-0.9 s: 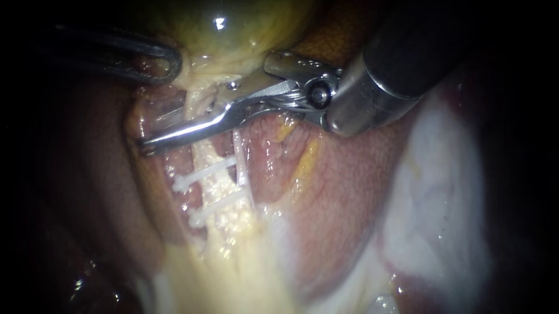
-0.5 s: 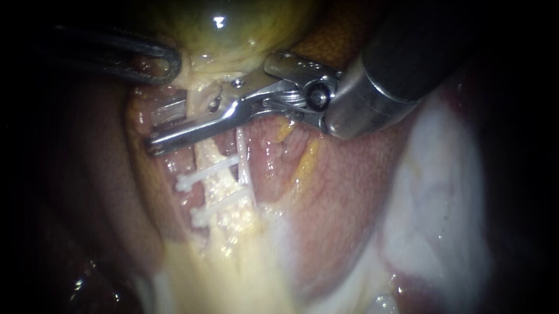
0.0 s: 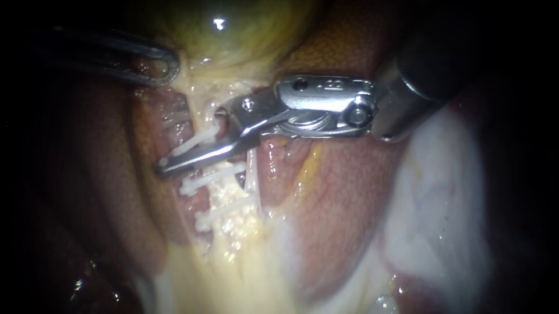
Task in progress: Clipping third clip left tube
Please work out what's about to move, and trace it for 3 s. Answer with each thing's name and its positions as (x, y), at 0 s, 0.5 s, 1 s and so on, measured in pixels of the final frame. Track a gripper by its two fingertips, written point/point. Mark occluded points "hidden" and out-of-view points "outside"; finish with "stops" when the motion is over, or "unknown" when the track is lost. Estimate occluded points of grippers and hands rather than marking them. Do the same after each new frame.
white plastic clip: (195, 130) (211, 131) (220, 126) (213, 128) (207, 128) (202, 119) (199, 114)
right gripper: (159, 168)/(168, 108) (180, 165)/(187, 109) (190, 160)/(197, 106) (184, 160)/(180, 115) (177, 157)/(166, 121) (166, 146)/(160, 121) (160, 139)/(156, 121)

